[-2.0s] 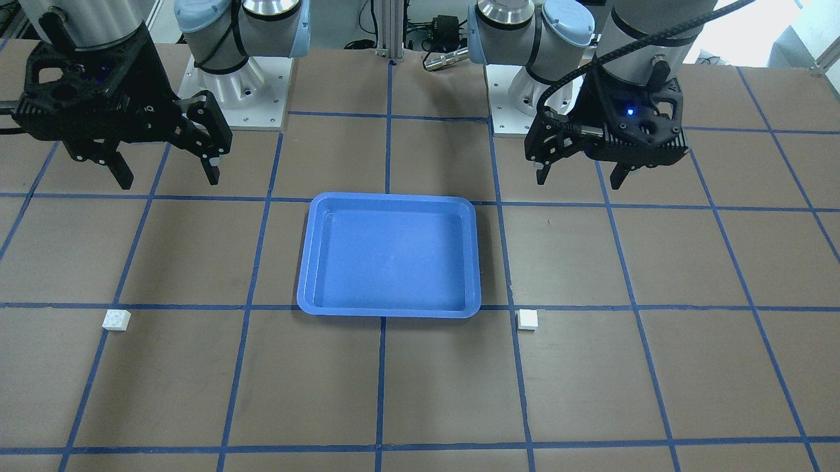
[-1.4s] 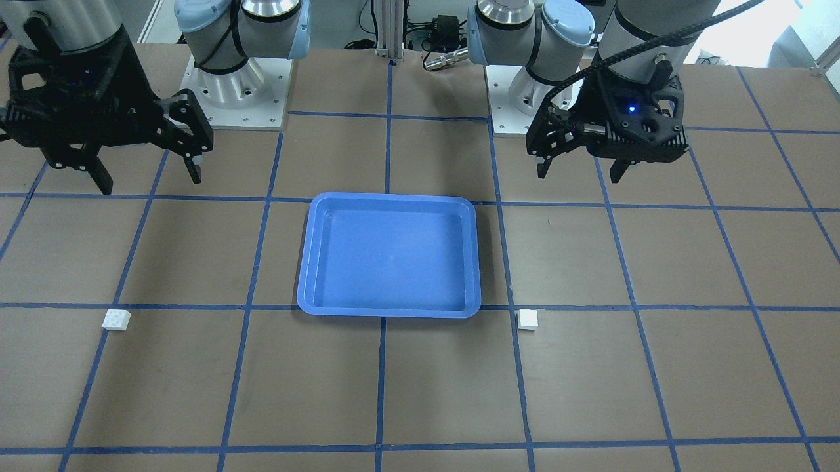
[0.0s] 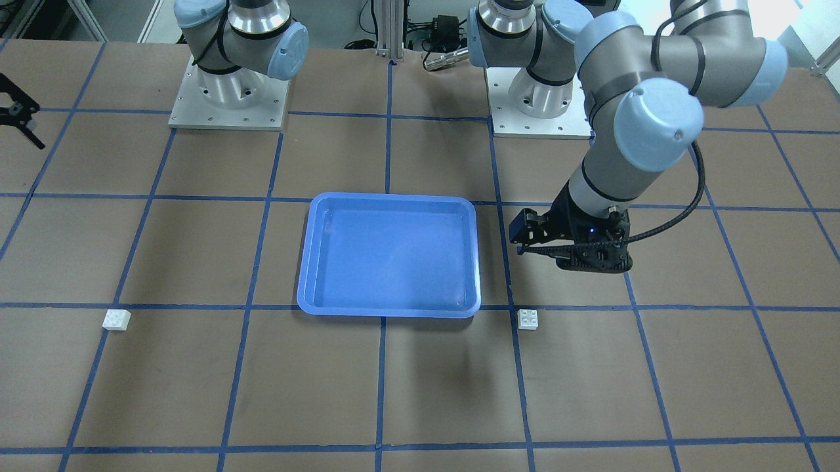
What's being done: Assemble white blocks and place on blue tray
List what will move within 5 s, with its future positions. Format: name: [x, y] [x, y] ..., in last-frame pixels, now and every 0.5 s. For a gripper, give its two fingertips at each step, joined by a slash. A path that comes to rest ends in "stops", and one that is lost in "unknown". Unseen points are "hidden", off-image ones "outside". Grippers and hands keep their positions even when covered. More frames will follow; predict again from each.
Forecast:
small white block: [117, 320] [117, 320] [117, 320] [117, 320] [117, 320] [117, 320] [121, 319] [126, 316] [141, 312] [205, 295] [269, 279]
small white block: [528, 319] [528, 319] [528, 319] [521, 314] [486, 289] [451, 265] hidden hidden hidden hidden hidden
robot's left gripper: [575, 255]/[522, 251] [561, 305]/[513, 297] [555, 325]/[512, 316] [539, 320]/[520, 317] [538, 313]/[520, 311] [473, 273]/[455, 273] [414, 254]/[396, 254] [400, 257]/[383, 257] [402, 257]/[385, 257] [415, 262]/[382, 263] [437, 260]/[403, 259]
robot's right gripper: [36, 149]/outside outside [33, 267]/[5, 322] [83, 295]/[62, 345] [112, 292]/[96, 339] [117, 290]/[103, 336] [120, 297]/[110, 330] [113, 310]/[107, 328] [139, 304]/[135, 322] [215, 282]/[214, 301] [275, 267]/[278, 285]

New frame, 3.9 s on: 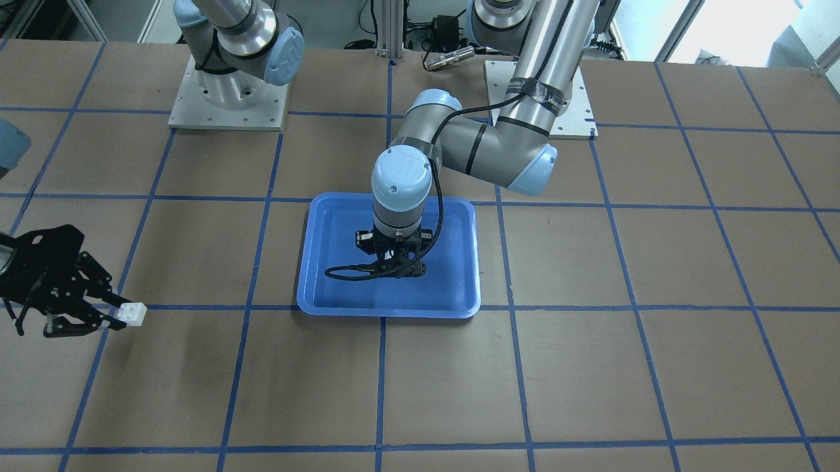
small white block: [131, 315] [195, 298] [259, 281] [323, 265] [338, 261] [350, 257] [361, 255] [370, 257] [374, 256] stops
robot's left gripper: [402, 256]/[385, 257] [410, 261]/[381, 261] [436, 262]/[399, 262] [419, 255]/[410, 254] [411, 255]/[411, 255] stops
robot's right gripper: [130, 307]/[124, 326] [202, 285]/[202, 303] [268, 269]/[270, 287] [315, 261]/[319, 277] [341, 249]/[347, 264] [349, 248]/[355, 261] [353, 250]/[357, 264] [363, 253]/[366, 268] [367, 253]/[369, 268] [370, 249]/[372, 264] [369, 240]/[374, 270]

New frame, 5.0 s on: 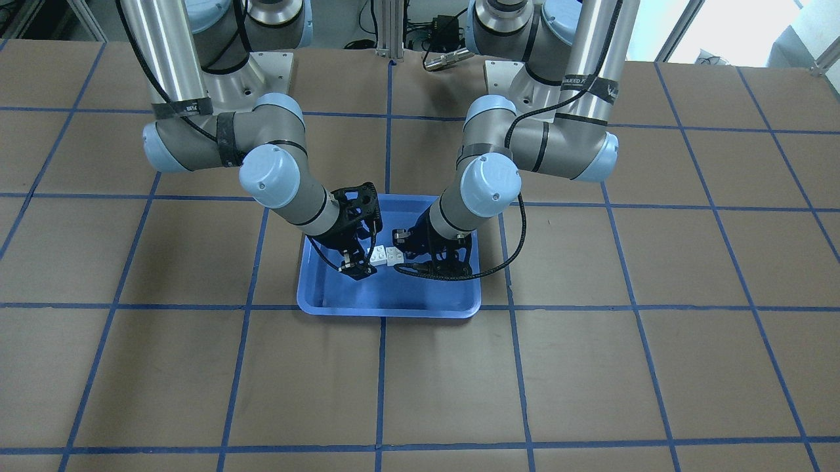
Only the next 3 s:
robot's left gripper: [409, 255]/[409, 255] [407, 255]/[407, 255] [404, 256]/[404, 256] [404, 263]/[403, 263] [464, 274]/[463, 274] [596, 234]/[577, 231] [638, 194]/[572, 187]
robot's right gripper: [368, 239]/[373, 270] [364, 232]/[369, 271] [342, 206]/[338, 251] [280, 176]/[261, 231] [193, 148]/[144, 201] [207, 157]/[129, 181] [210, 194]/[128, 203]

